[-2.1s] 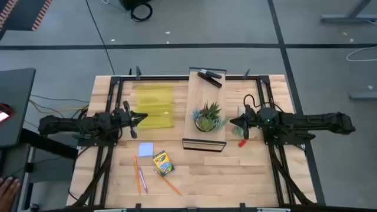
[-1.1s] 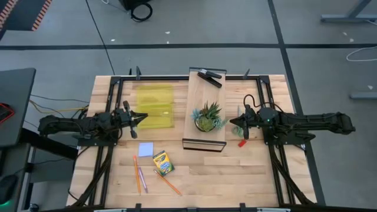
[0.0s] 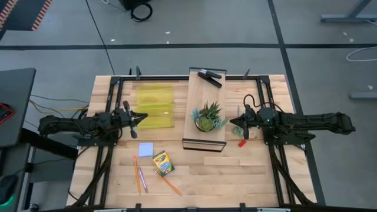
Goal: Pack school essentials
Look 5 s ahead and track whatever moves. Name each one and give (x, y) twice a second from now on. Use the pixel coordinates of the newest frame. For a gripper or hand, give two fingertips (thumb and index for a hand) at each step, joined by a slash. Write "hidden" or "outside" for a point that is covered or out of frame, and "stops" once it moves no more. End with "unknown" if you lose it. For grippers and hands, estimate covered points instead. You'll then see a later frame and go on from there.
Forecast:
human hand: outside (0, 188)/(9, 180) (0, 181)/(9, 178) stops

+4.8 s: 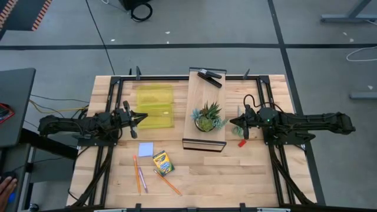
robot's right gripper: (230, 121)/(230, 121) (230, 121)/(230, 121) (230, 121)/(230, 121) (230, 121)/(230, 121) (229, 120)/(229, 120) (229, 121)/(229, 121) (242, 124)/(242, 124) (242, 127)/(243, 126) (240, 126)/(244, 127) (239, 124)/(245, 124) (238, 127)/(245, 127)

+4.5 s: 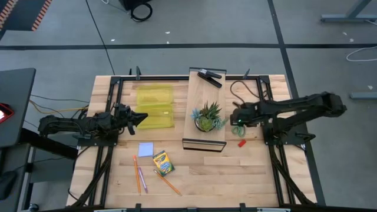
green-handled scissors: (239, 124) (239, 124) (239, 124) (239, 124) (239, 125) (240, 125) (240, 118) (239, 106) (229, 94) (219, 82) (193, 82)
robot's left gripper: (148, 115)/(148, 115) (148, 115)/(148, 115) (148, 115)/(148, 115) (148, 115)/(148, 115) (148, 115)/(148, 115) (147, 113)/(147, 114) (146, 112)/(147, 113) (146, 111)/(146, 112) (145, 109)/(145, 111) stops
robot's right gripper: (239, 124)/(245, 124) (238, 127)/(245, 127) (237, 129)/(243, 130) (240, 131)/(245, 131) (244, 133)/(247, 133) (245, 132)/(248, 132) (243, 128)/(246, 128) (239, 113)/(242, 113) (235, 97)/(238, 97) (219, 93)/(222, 92) (195, 91)/(197, 90)

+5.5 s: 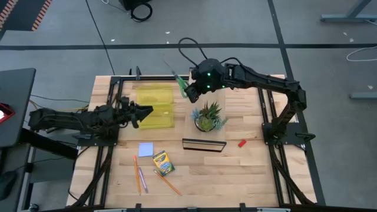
green-handled scissors: (180, 82) (175, 76) (174, 70) (179, 68) (180, 69) (178, 69) (176, 70) (174, 71) (174, 71) (174, 72) (175, 74)
robot's left gripper: (153, 106)/(154, 109) (166, 96)/(167, 99) (178, 83)/(178, 86) (179, 79)/(179, 83) (175, 68)/(174, 76) (175, 65)/(173, 74) (176, 63)/(174, 73) (176, 66)/(175, 73) (176, 68)/(175, 72) stops
robot's right gripper: (185, 90)/(187, 88) (177, 84)/(179, 82) (176, 83)/(178, 81) (187, 71)/(188, 69) (186, 76)/(187, 74) (182, 78)/(183, 75) (179, 81)/(180, 79) stops

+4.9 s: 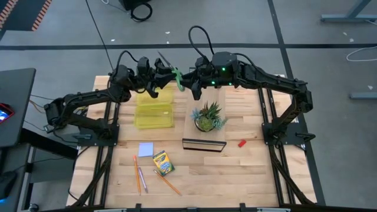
green-handled scissors: (175, 74) (175, 77) (174, 80) (168, 88) (159, 99) (154, 107) (152, 111) (151, 114) stops
robot's left gripper: (177, 69)/(176, 74) (176, 68)/(175, 73) (176, 72)/(175, 76) (171, 83)/(170, 86) (159, 96)/(159, 99) (154, 106)/(154, 110) (152, 108)/(153, 112) (151, 112)/(151, 117) (151, 112)/(151, 118) (153, 113)/(153, 120) (153, 132)/(152, 138)
robot's right gripper: (179, 83)/(181, 78) (182, 82)/(185, 77) (194, 78)/(196, 72) (211, 70)/(215, 65) (212, 70)/(216, 64) (212, 70)/(216, 65) (208, 70)/(212, 64) stops

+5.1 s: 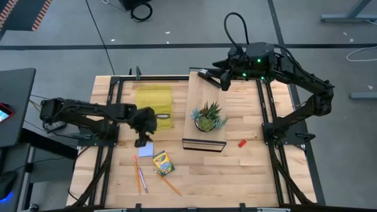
yellow and green crayon box: (163, 163) (163, 163) (163, 163) (163, 163) (163, 163) (163, 163) (163, 163) (163, 163) (162, 161) (160, 159) (159, 151)
robot's left gripper: (153, 134)/(152, 141) (157, 143)/(152, 154) (162, 145)/(153, 159) (167, 152)/(155, 164) (169, 158)/(157, 169) (171, 157)/(159, 168) (170, 156)/(157, 166) (170, 159)/(156, 167) (168, 160)/(157, 167) (164, 157)/(154, 164) (161, 147)/(152, 156)
robot's right gripper: (208, 71)/(212, 65) (209, 74)/(213, 69) (210, 77)/(213, 71) (209, 78)/(213, 73) stops

